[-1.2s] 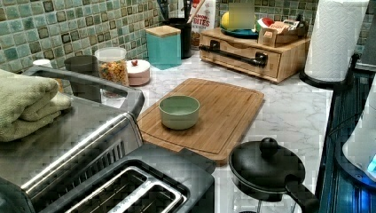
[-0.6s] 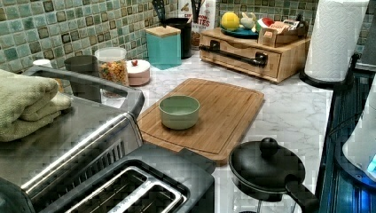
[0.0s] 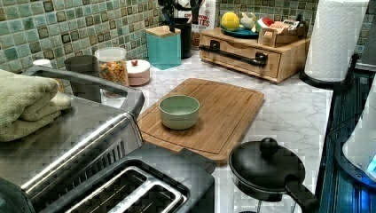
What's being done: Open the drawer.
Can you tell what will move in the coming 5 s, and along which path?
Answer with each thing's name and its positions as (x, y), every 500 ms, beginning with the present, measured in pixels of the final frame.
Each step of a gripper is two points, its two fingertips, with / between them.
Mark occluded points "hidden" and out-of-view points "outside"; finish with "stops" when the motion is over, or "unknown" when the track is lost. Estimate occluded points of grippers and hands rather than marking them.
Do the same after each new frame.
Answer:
wooden drawer with black handle: (249, 50) (249, 50) (249, 50) (249, 50) (249, 50) (249, 50) (249, 50) (249, 50) (249, 50) (247, 51) (241, 54)
black robot gripper: (173, 32)/(196, 24) (182, 32)/(204, 26) (199, 37)/(219, 31) (208, 45)/(226, 36) (209, 49)/(227, 40) (210, 54)/(228, 43) (212, 58)/(229, 48) (213, 63)/(230, 54) (212, 68)/(229, 59) (208, 71)/(226, 61) (198, 74)/(218, 65)

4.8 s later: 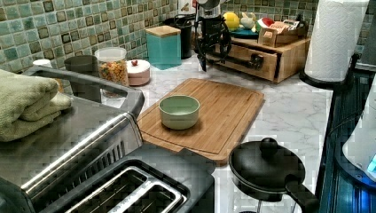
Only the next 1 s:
wooden drawer with black handle: (245, 52) (234, 57) (220, 64)
black robot gripper: (204, 71)/(223, 62) (189, 77)/(209, 69) (171, 85)/(193, 76)

